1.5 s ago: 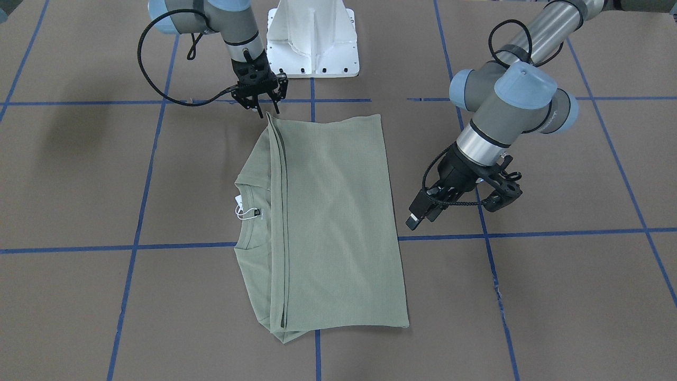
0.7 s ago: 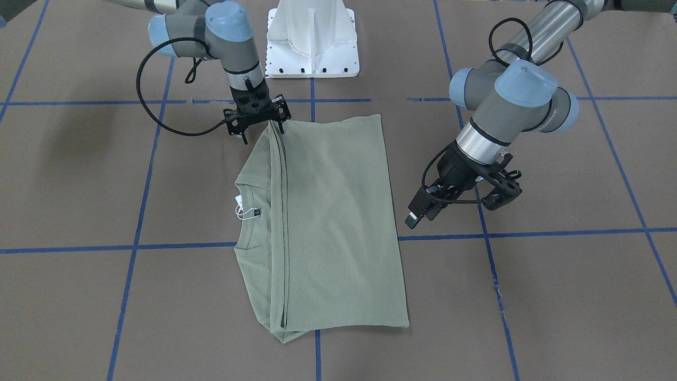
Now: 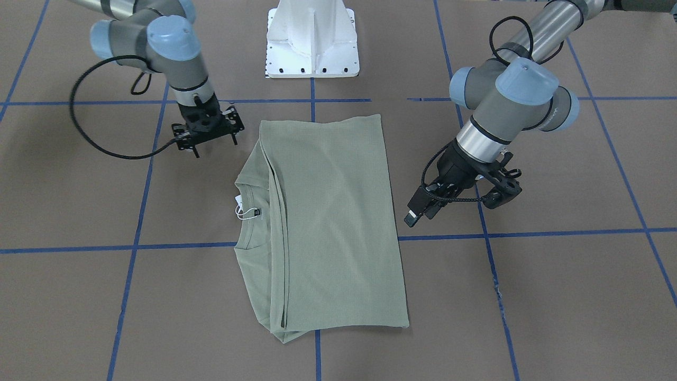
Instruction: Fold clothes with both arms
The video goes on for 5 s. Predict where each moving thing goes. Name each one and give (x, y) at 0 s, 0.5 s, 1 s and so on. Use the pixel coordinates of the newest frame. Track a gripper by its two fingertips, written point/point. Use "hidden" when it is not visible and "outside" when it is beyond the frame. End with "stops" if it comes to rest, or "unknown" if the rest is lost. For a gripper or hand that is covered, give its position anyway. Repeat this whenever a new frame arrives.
robot's right gripper: (233, 144)/(199, 156) (220, 146)/(183, 158) (277, 172)/(240, 183) (293, 184)/(256, 194) (285, 189)/(249, 198) (265, 192)/(229, 201) (209, 194)/(171, 207) (233, 182)/(194, 185) (270, 152)/(239, 143) (279, 137)/(257, 126) (281, 142)/(261, 131)

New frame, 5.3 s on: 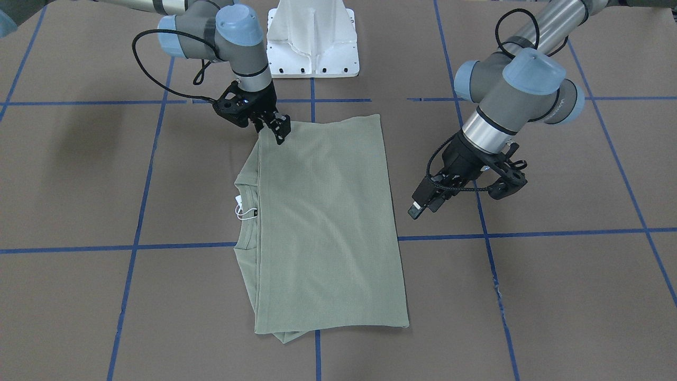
sage green T-shirt: (323, 226) (322, 226) (322, 225) (319, 221) (311, 209) (310, 207) (309, 202) (307, 191) (304, 181) stops
robot's left gripper: (430, 211)/(412, 217) (430, 211)/(412, 217) (430, 210)/(412, 216) (410, 177)/(395, 182) (385, 130)/(370, 136) (376, 108)/(361, 115) (369, 104)/(357, 109) (362, 106)/(361, 106) (357, 83)/(356, 83) (350, 47)/(350, 47) (346, 92)/(346, 92)
robot's right gripper: (281, 144)/(262, 133) (274, 142)/(268, 139) (273, 139)/(271, 138) (267, 129)/(265, 128) (262, 118)/(260, 117) (261, 117)/(259, 116) (261, 117)/(259, 116) (261, 116)/(260, 115) (263, 102)/(261, 101) (256, 85)/(254, 84) (249, 122)/(248, 121)

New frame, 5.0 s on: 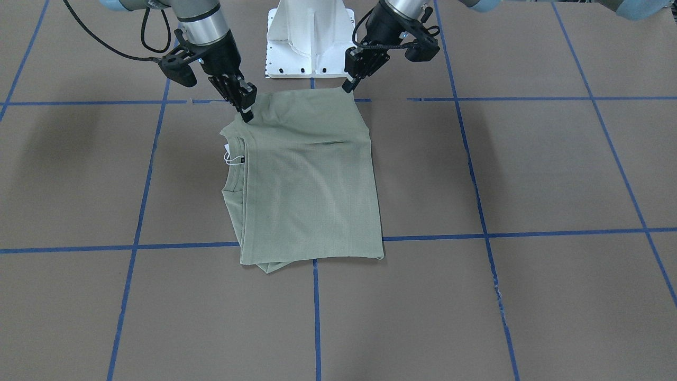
sage green T-shirt: (304, 179) (305, 200) (307, 211) stops
robot's left gripper: (346, 91)/(346, 91) (369, 172)/(368, 172) (377, 199)/(376, 200) (386, 242)/(384, 242) (412, 262)/(397, 268) (423, 240)/(408, 243) (427, 235)/(412, 238) (429, 234)/(414, 237) (432, 233)/(418, 237) (465, 227)/(449, 227) (550, 219)/(531, 215)
robot's right gripper: (249, 122)/(248, 121) (244, 187)/(243, 186) (252, 227)/(251, 225) (250, 261)/(236, 252) (240, 280)/(205, 265) (273, 245)/(255, 239) (292, 214)/(292, 214) (270, 252)/(270, 252) (231, 293)/(231, 293) (158, 296)/(158, 296) (26, 290)/(26, 290)

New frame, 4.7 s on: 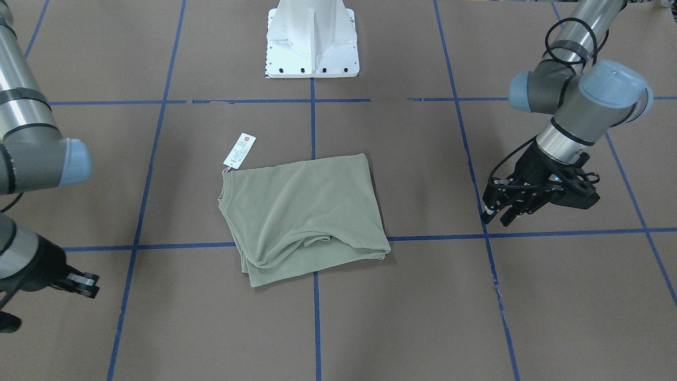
robot's left gripper: (498, 225)/(480, 222) (586, 210)/(567, 204) (634, 198)/(612, 191) outside/(672, 177) outside outside outside outside outside outside outside
robot's right gripper: (101, 294)/(101, 294) outside outside outside outside outside outside outside outside outside outside

